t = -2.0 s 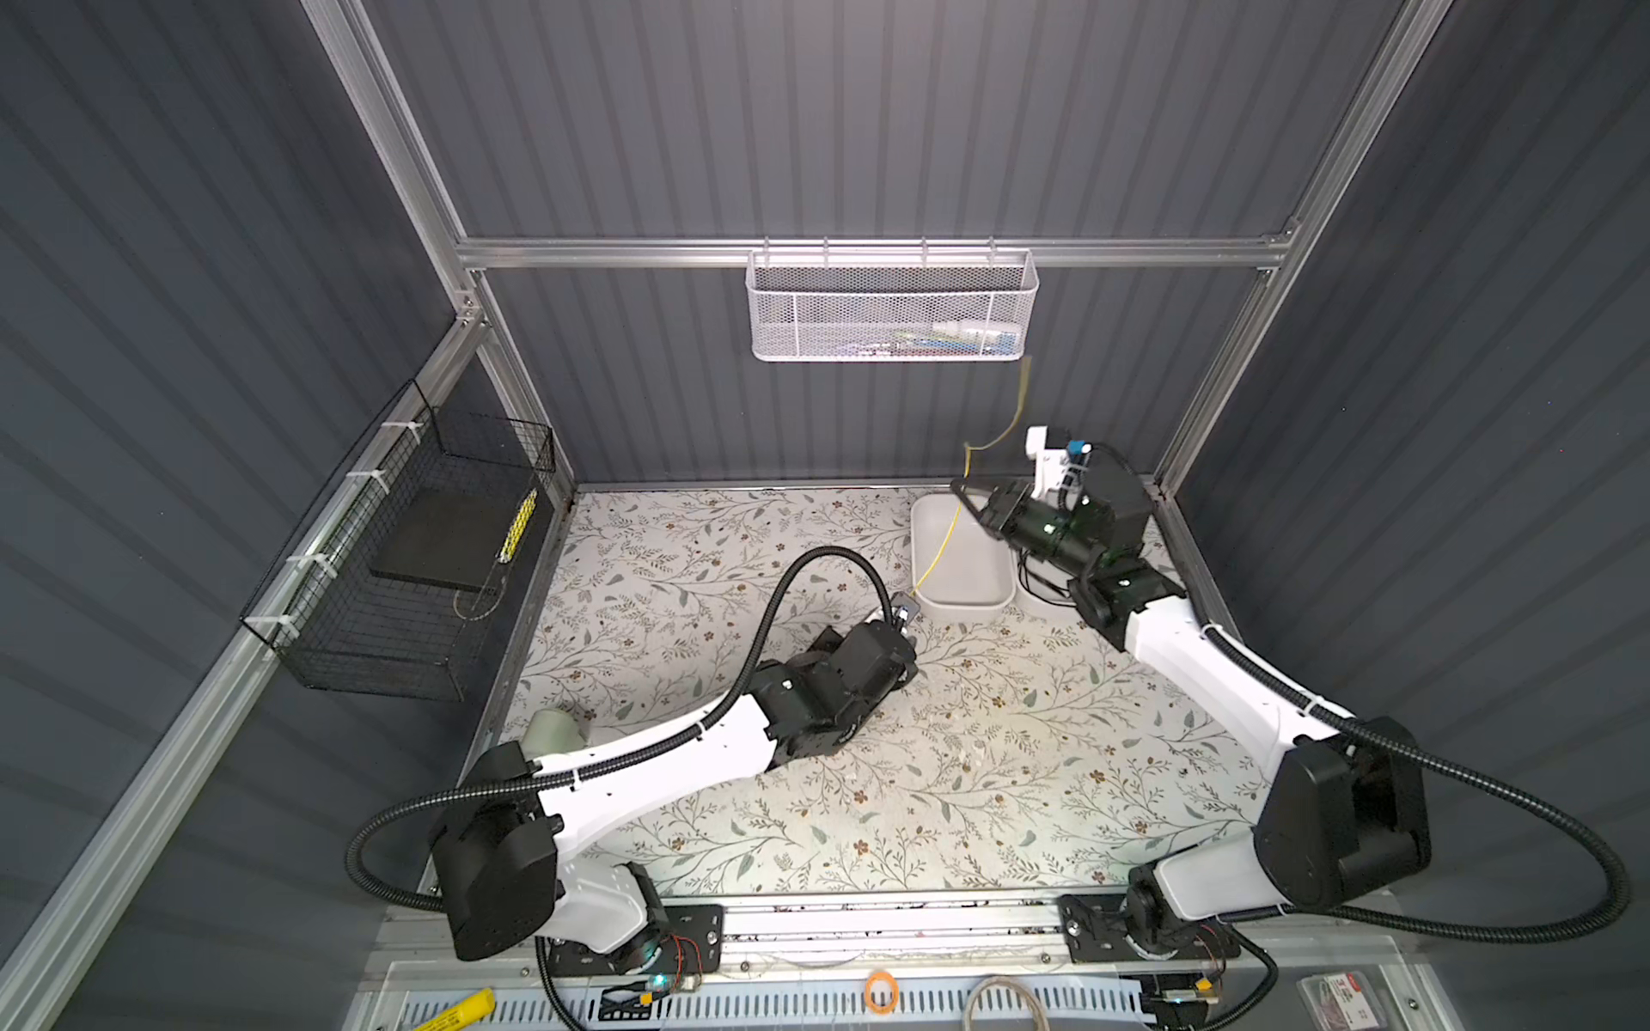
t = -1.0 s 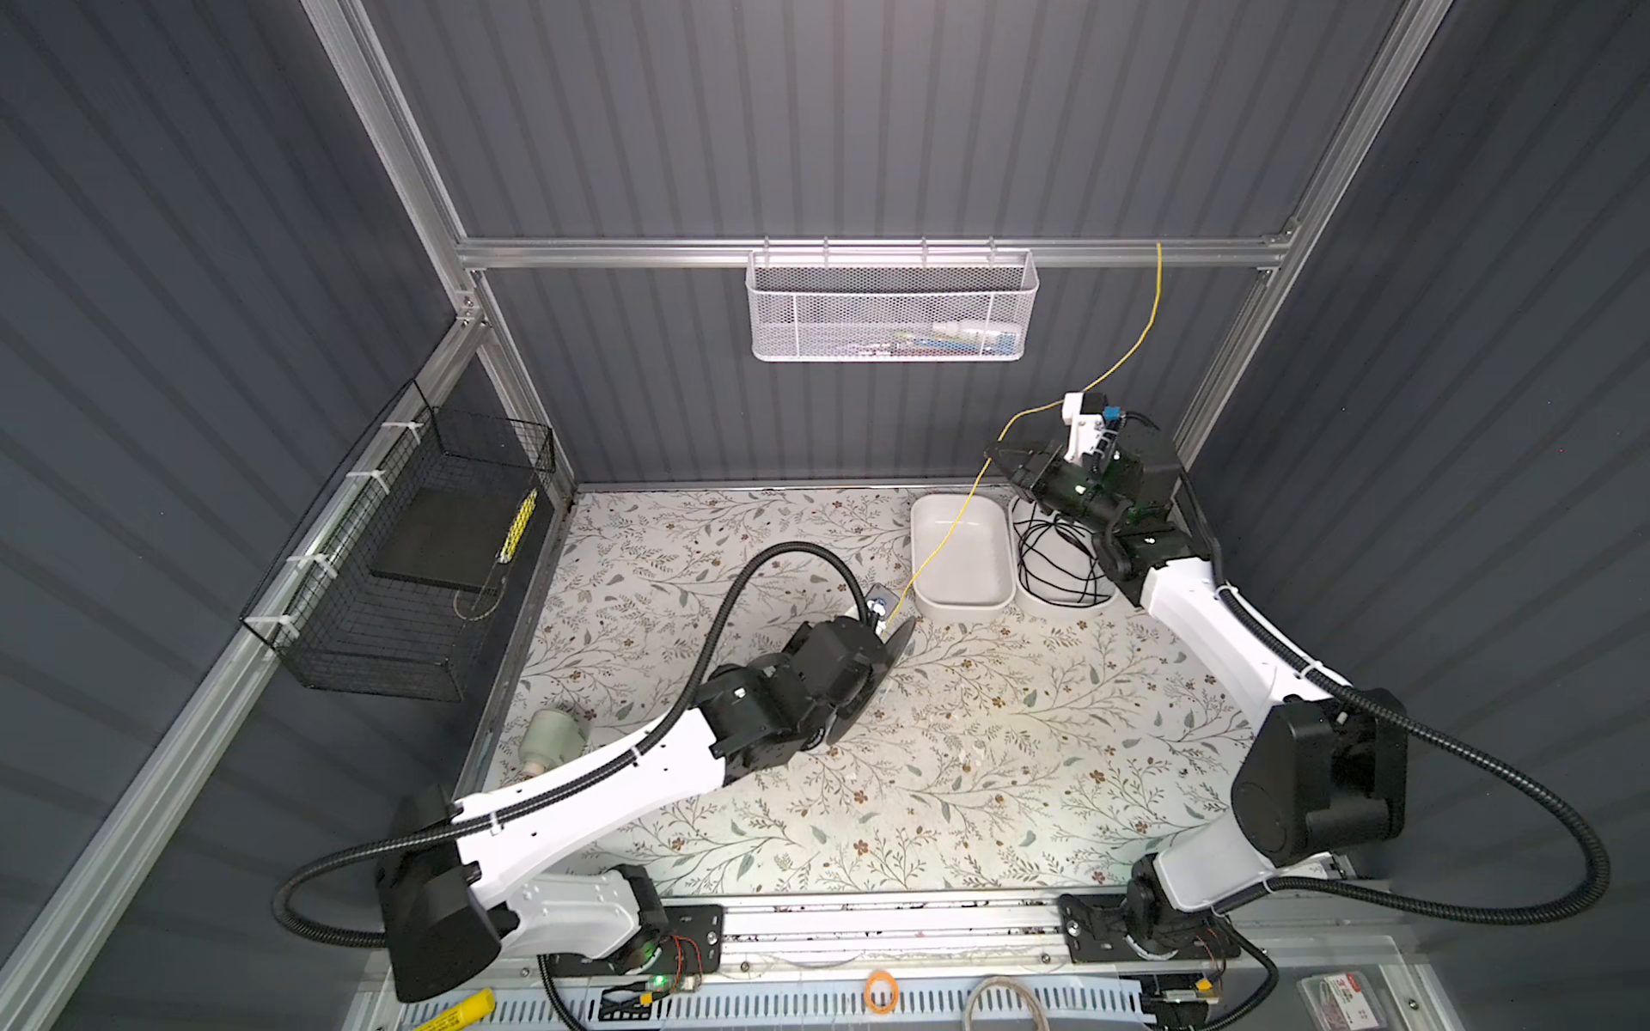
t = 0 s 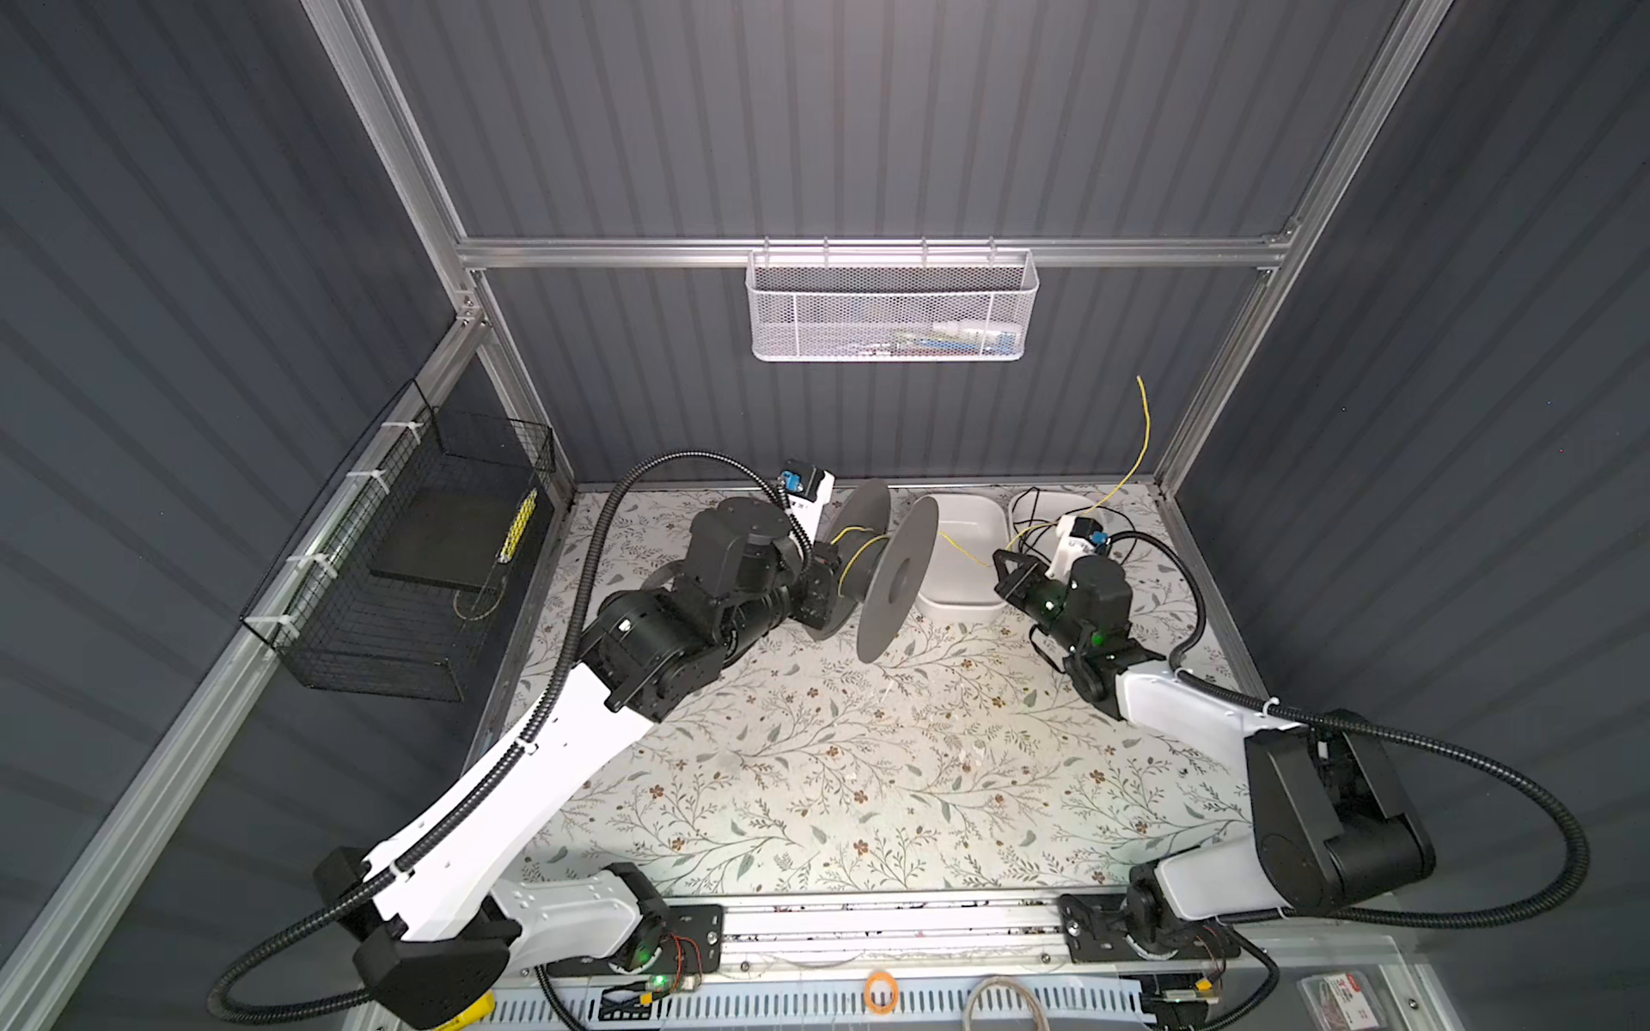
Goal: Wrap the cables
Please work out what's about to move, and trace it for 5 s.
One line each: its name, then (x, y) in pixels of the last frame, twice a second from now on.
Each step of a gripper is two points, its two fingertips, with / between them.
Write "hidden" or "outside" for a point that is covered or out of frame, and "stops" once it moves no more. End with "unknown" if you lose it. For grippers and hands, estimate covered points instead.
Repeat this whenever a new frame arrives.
dark grey spool: (871, 570) (879, 570) (858, 644) (852, 680) (848, 701) (838, 673) (858, 607) (871, 495) (831, 514) (835, 573) (835, 641)
yellow cable: (1016, 536) (1047, 528) (1016, 451) (979, 480) (959, 497) (973, 510) (953, 559) (910, 586) (888, 665) (918, 593) (918, 566)
robot's left gripper: (833, 550)/(837, 551) (833, 552)/(837, 553) (812, 631)/(816, 632) (816, 638)/(819, 639) (815, 678)/(819, 679) (797, 658)/(801, 660) (822, 582)/(826, 584) (832, 473)/(836, 474) (806, 471)/(810, 471) (820, 529)/(824, 529) (835, 597)/(839, 599)
robot's right gripper: (998, 549)/(998, 550) (1016, 540)/(1016, 540) (1005, 457)/(1005, 458) (990, 422)/(991, 423) (1010, 401)/(1010, 401) (1050, 392)/(1050, 392) (1029, 500)/(1029, 500) (961, 615)/(961, 615) (893, 642)/(893, 642) (914, 534)/(914, 534) (941, 455)/(941, 455)

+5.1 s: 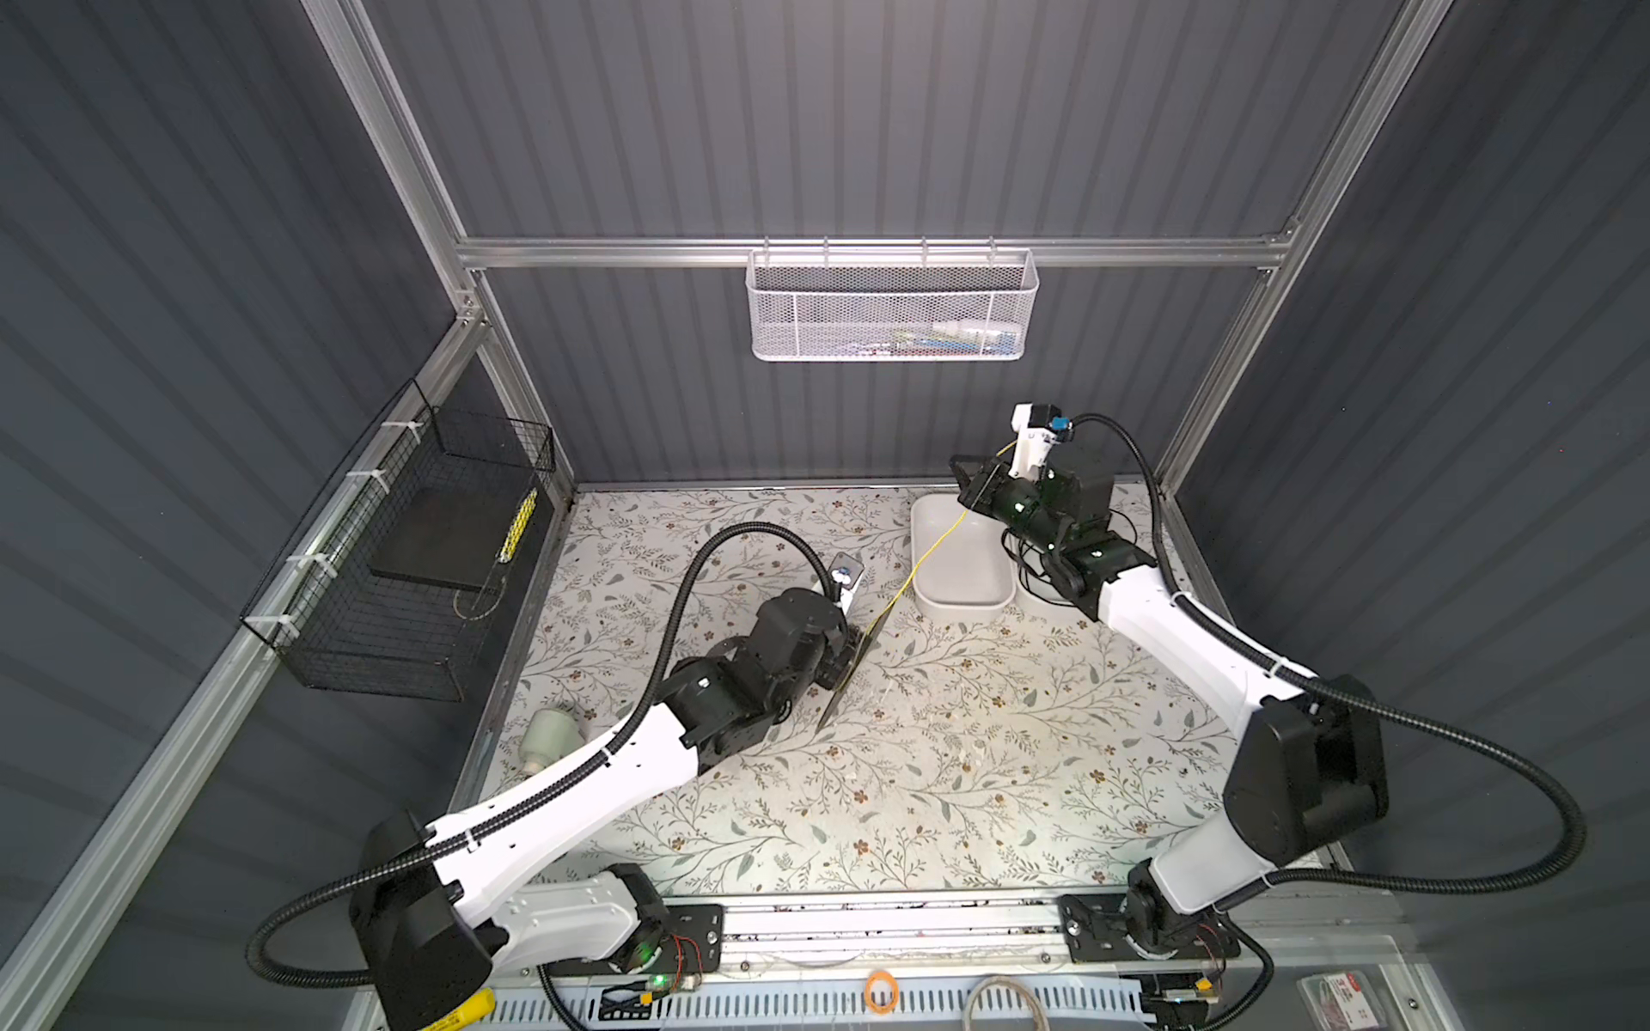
yellow cable: (918, 562) (922, 594) (913, 617) (915, 616) (913, 615) (915, 608) (917, 603) (919, 601) (920, 604) (918, 613) (908, 613)
robot's left gripper: (830, 608)/(833, 610) (832, 633)/(836, 636) (855, 619)/(858, 622) (879, 605)/(882, 608) (866, 606)/(869, 609) (863, 602)/(865, 604) (866, 592)/(868, 594) (867, 592)/(870, 594) (858, 610)/(861, 612) (842, 615)/(845, 618) (858, 600)/(861, 602)
robot's right gripper: (955, 458)/(955, 458) (972, 470)/(972, 470) (969, 502)/(970, 503) (950, 502)/(961, 510) (980, 501)/(998, 519) (1012, 509)/(1029, 533) (1032, 511)/(1053, 537) (1048, 519)/(1051, 526) (1068, 492)/(1068, 492) (1064, 478)/(1064, 478) (1060, 508)/(1060, 508)

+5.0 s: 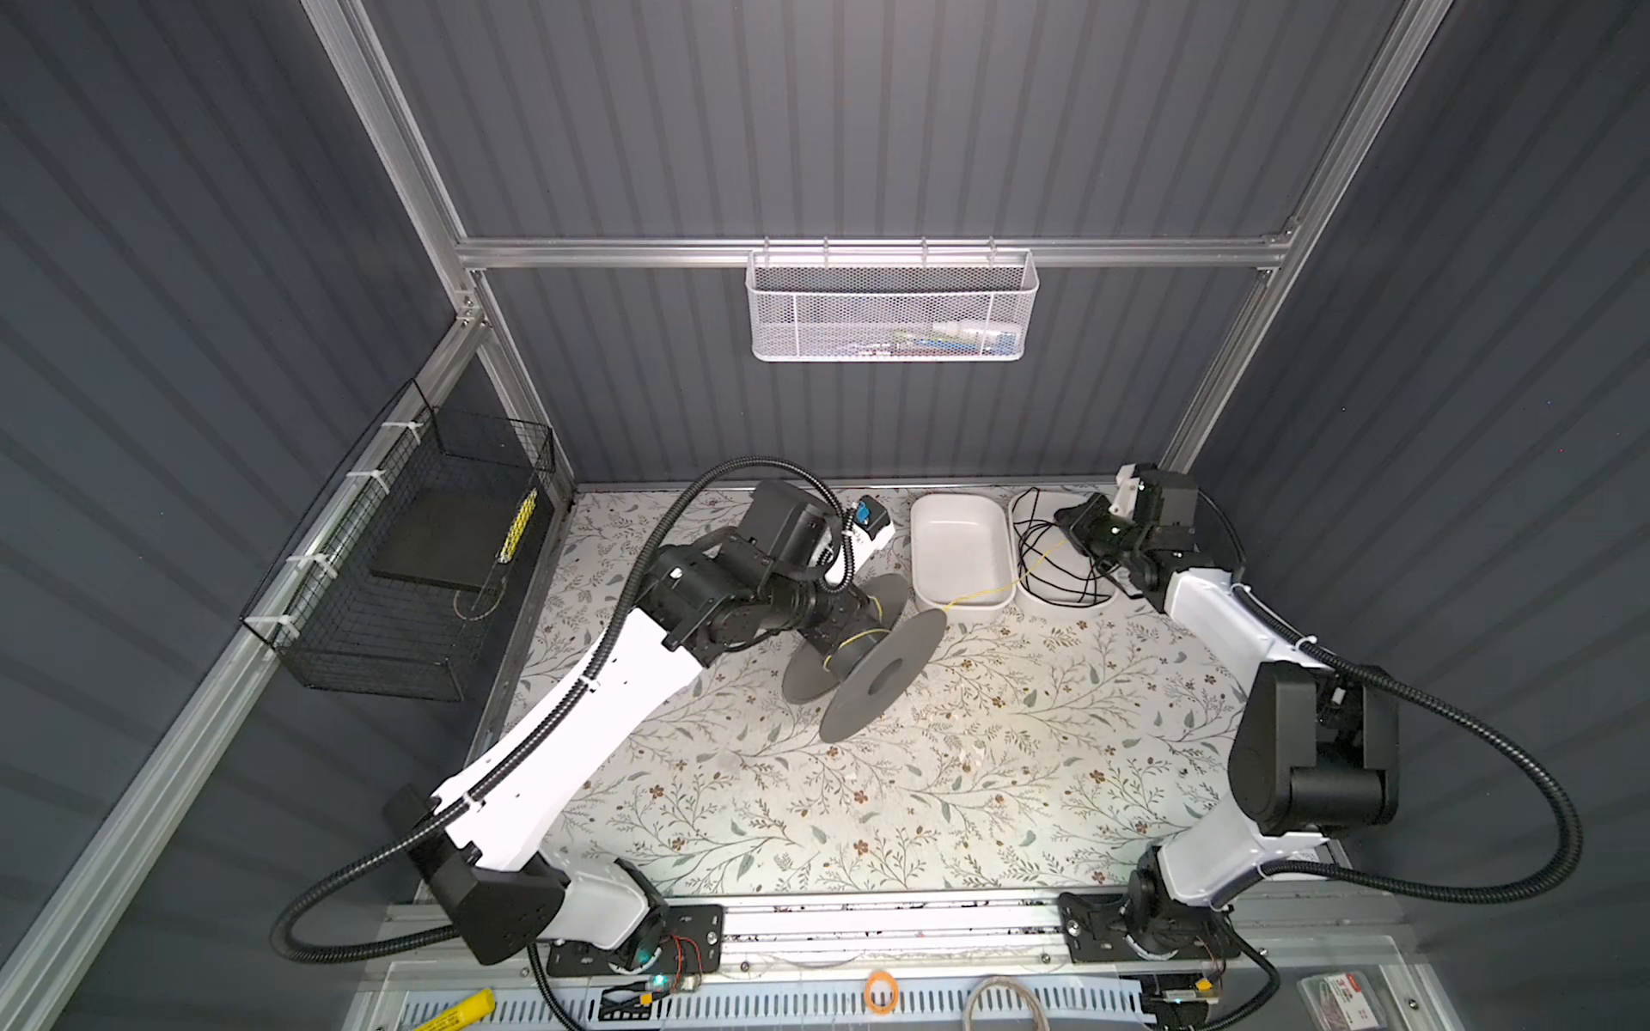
dark grey spool: (864, 660) (896, 567) (884, 505) (861, 544) (857, 589) (857, 606) (853, 656) (861, 659) (883, 680) (881, 688) (876, 696)
yellow cable: (907, 613) (897, 566) (894, 555) (883, 580) (880, 595) (874, 614) (864, 667) (864, 662) hidden hidden hidden
robot's left gripper: (858, 599)/(861, 602) (858, 491)/(862, 491) (824, 463)/(827, 462) (833, 491)/(837, 491) (842, 553)/(845, 554) (839, 577)/(842, 579) (842, 627)/(845, 630) (850, 619)/(852, 621) (900, 669)/(902, 672) (905, 701)/(906, 704) (892, 721)/(902, 767)
robot's right gripper: (1059, 508)/(1059, 508) (1022, 586)/(1022, 586) (957, 614)/(957, 614) (886, 561)/(886, 561) (899, 486)/(899, 486) (901, 505)/(901, 505) (948, 501)/(948, 501) (980, 526)/(981, 527) (1004, 578)/(1010, 581) (1017, 604)/(1036, 608) (1016, 616)/(1044, 620)

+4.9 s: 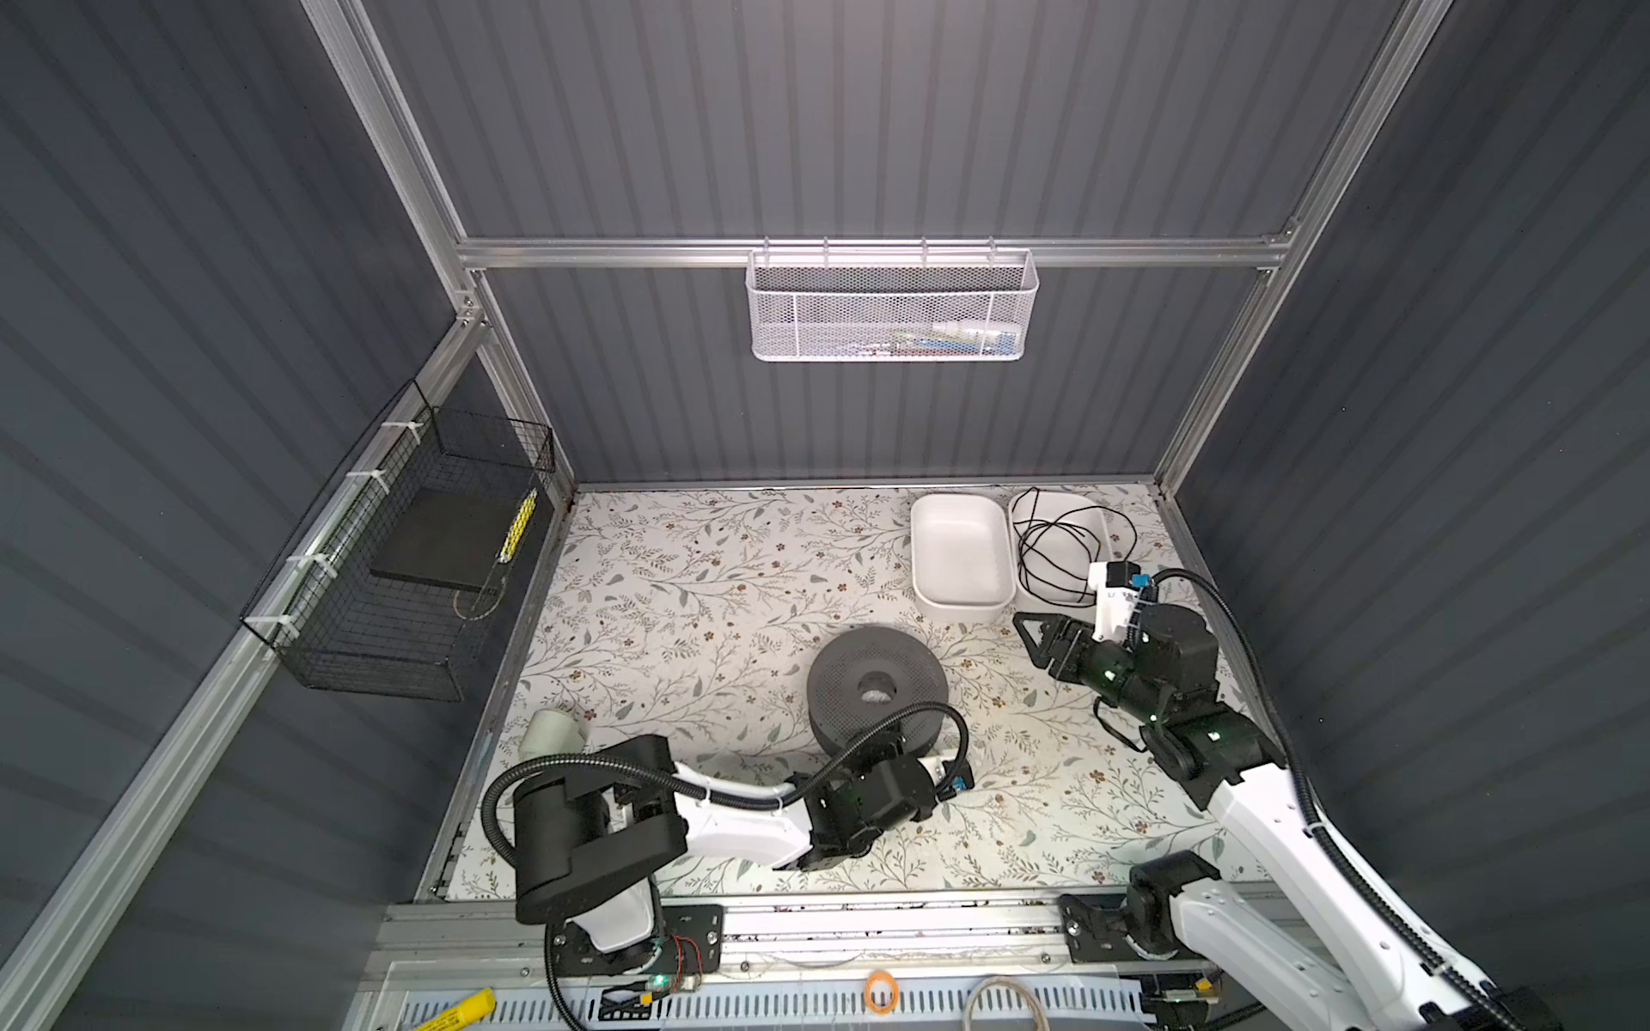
robot's left gripper: (895, 723)/(902, 755) (893, 701)/(912, 773) (868, 666)/(900, 742) (840, 626)/(888, 696) (822, 637)/(863, 700) (713, 621)/(777, 651) (652, 642)/(715, 649) (646, 637)/(706, 636) (648, 620)/(707, 619) stops
robot's right gripper: (1016, 614)/(1041, 619) (1019, 616)/(1053, 621) (1028, 606)/(1076, 610) (1037, 607)/(1090, 609) (1032, 604)/(1080, 603) (1029, 602)/(1076, 597) (1033, 611)/(1082, 604) (1034, 617)/(1087, 610) (1037, 624)/(1101, 616) (1060, 619)/(1128, 620) (1106, 579)/(1173, 594)

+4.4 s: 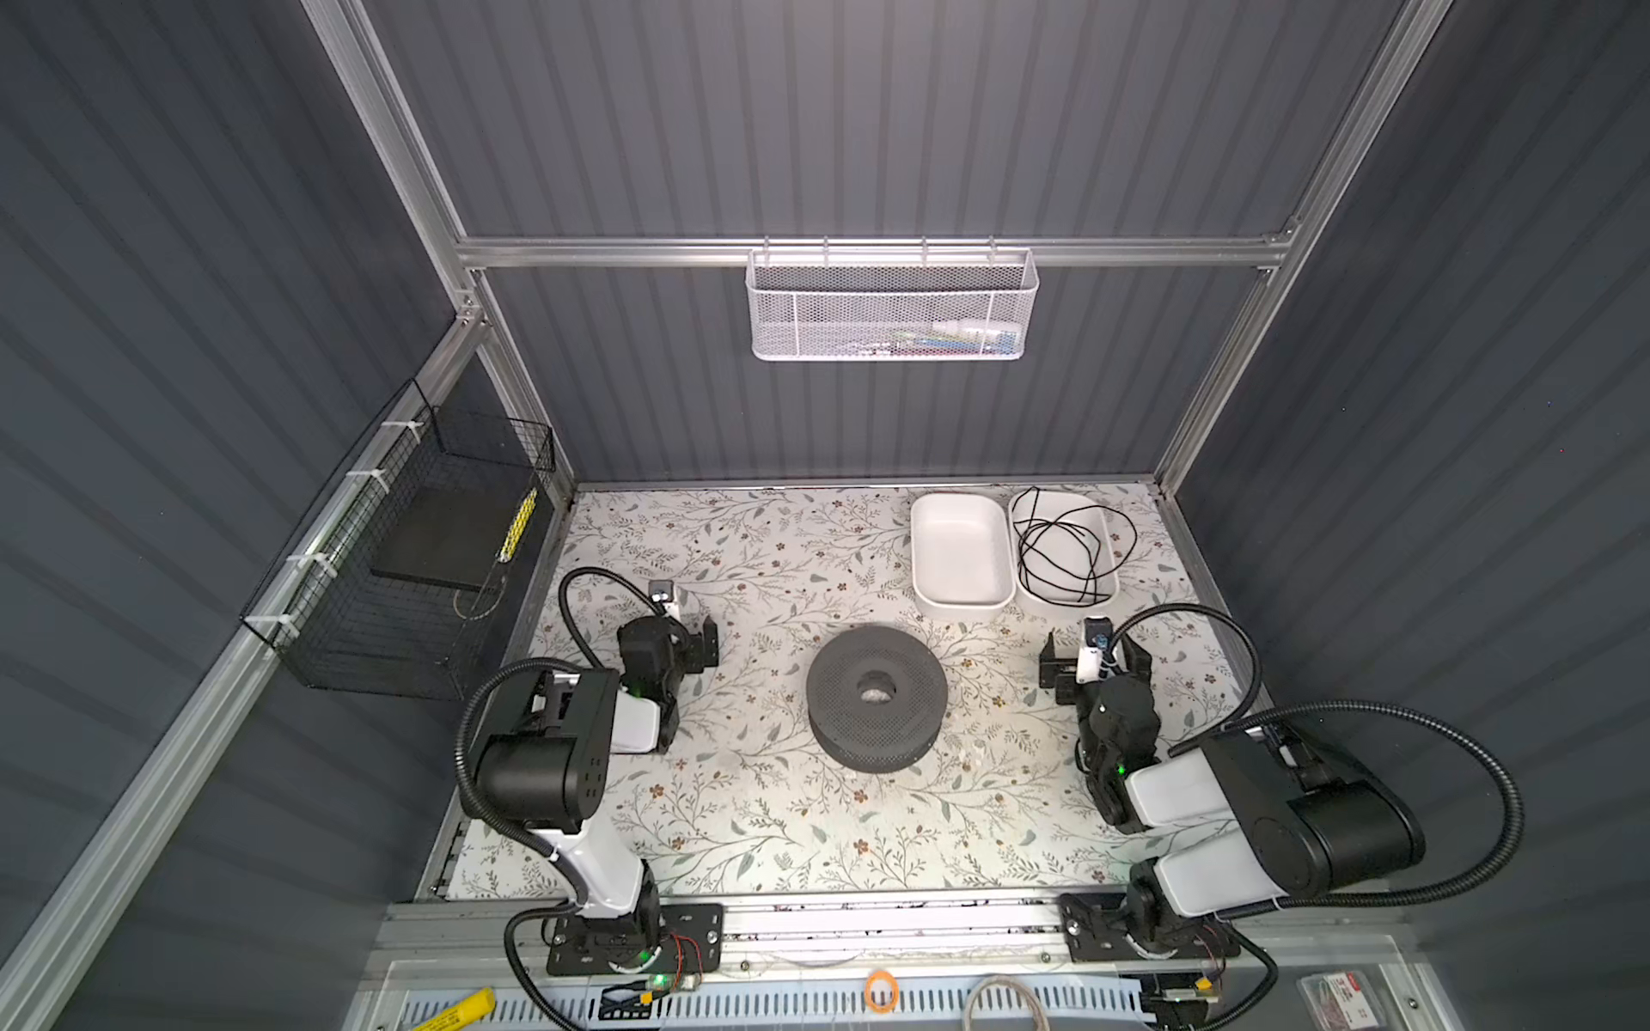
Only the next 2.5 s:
robot's right gripper: (1052, 629)/(1118, 626) (1096, 592)/(1164, 606) (1087, 606)/(1149, 615) stops

